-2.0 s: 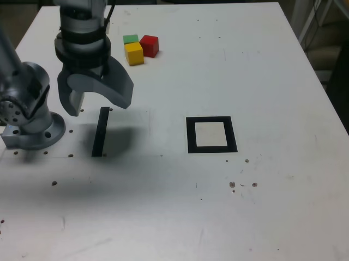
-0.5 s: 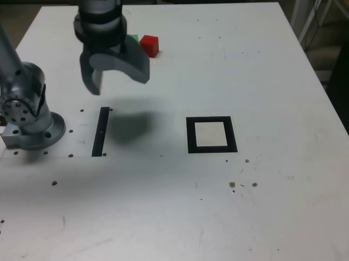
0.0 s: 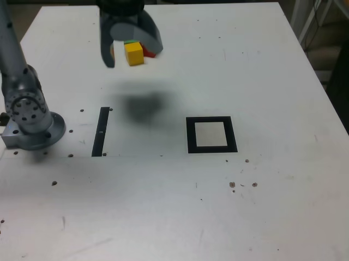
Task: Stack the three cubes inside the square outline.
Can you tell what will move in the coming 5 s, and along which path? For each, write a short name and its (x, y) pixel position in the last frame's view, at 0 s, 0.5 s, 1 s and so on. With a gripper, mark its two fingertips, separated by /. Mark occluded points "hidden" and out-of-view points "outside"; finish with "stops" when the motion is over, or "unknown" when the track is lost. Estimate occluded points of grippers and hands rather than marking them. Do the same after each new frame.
gripper: (158, 61)/(114, 60) (171, 43)/(131, 43) (179, 36)/(142, 38) (186, 32)/(153, 36) (187, 31)/(162, 39) (175, 35)/(156, 43) (177, 41)/(160, 49) (173, 45)/(157, 52) (170, 49)/(156, 55) (163, 52)/(154, 56) (162, 54)/(155, 57)

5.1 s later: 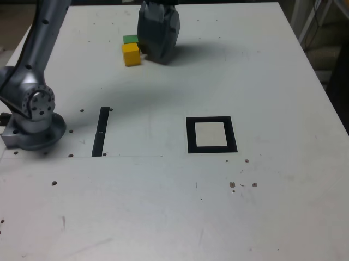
red cube: hidden hidden (173, 38) (179, 41) (184, 54) (188, 71) (196, 90) (204, 113) (207, 119) (210, 123) (213, 127)
gripper: (162, 54)/(155, 57) (162, 54)/(155, 56) (172, 50)/(164, 52) (186, 52)/(174, 53) (190, 68)/(175, 67) (196, 88)/(179, 86) (203, 109)/(185, 105) (209, 132)/(191, 128) (218, 143)/(200, 139) (244, 148)/(198, 137) (229, 113)/(182, 106)

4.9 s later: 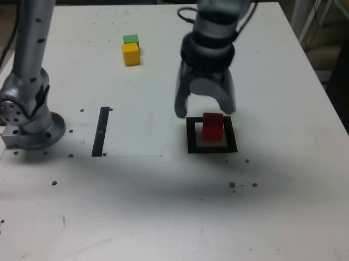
yellow cube: (131, 54) (131, 54) (131, 54) (131, 54) (131, 54) (131, 54) (131, 54) (130, 55) (128, 54) (127, 51) (141, 52)
gripper: (233, 119)/(186, 111) (192, 88)/(147, 81) (166, 70)/(124, 63) (151, 63)/(110, 55) (145, 62)/(106, 53) (142, 68)/(106, 54) (144, 73)/(111, 60) (140, 75)/(114, 64) (129, 70)/(118, 66) (132, 67)/(121, 64) (149, 70)/(136, 67)

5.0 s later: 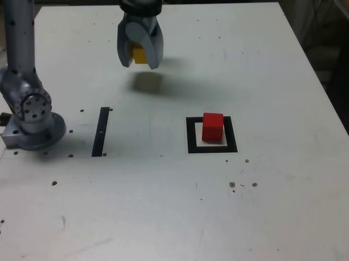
yellow cube: (141, 52) (159, 58) (178, 65) (190, 83) (203, 96) (211, 106) (218, 111) stops
gripper: (149, 70)/(136, 67) (167, 77)/(154, 74) (186, 86)/(172, 83) (196, 104)/(181, 99) (207, 119)/(192, 113) (215, 128)/(200, 122) (251, 140)/(203, 123) (250, 138)/(201, 122) (233, 92)/(183, 83) (189, 70)/(145, 61) (164, 52)/(123, 44)

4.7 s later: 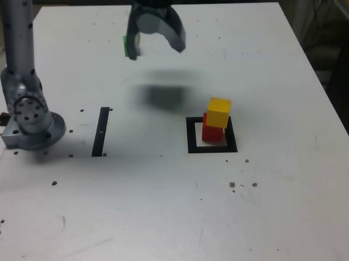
green cube: (131, 45) (131, 45) (131, 45) (131, 45) (131, 45) (132, 45) (132, 44) (132, 44) (141, 41) (159, 38) (173, 41)
gripper: (180, 62)/(137, 54) (158, 49)/(118, 41) (150, 42)/(112, 34) (141, 49)/(107, 34) (145, 53)/(112, 39) (147, 60)/(118, 46) (132, 61)/(119, 55) (133, 59)/(123, 55) (144, 55)/(134, 51) (164, 52)/(154, 48) (177, 58)/(166, 53)

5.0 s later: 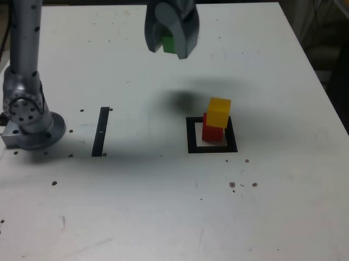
green cube: (172, 40) (184, 54) (195, 67) (209, 82) (215, 89) (219, 94) (221, 97) stops
gripper: (176, 57)/(165, 53) (187, 67)/(175, 62) (199, 86)/(186, 80) (213, 101)/(200, 96) (216, 107)/(203, 102) (245, 121)/(205, 105) (252, 125)/(203, 104) (246, 99)/(194, 83) (207, 80)/(154, 66) (165, 92)/(115, 82) (131, 115)/(82, 104)

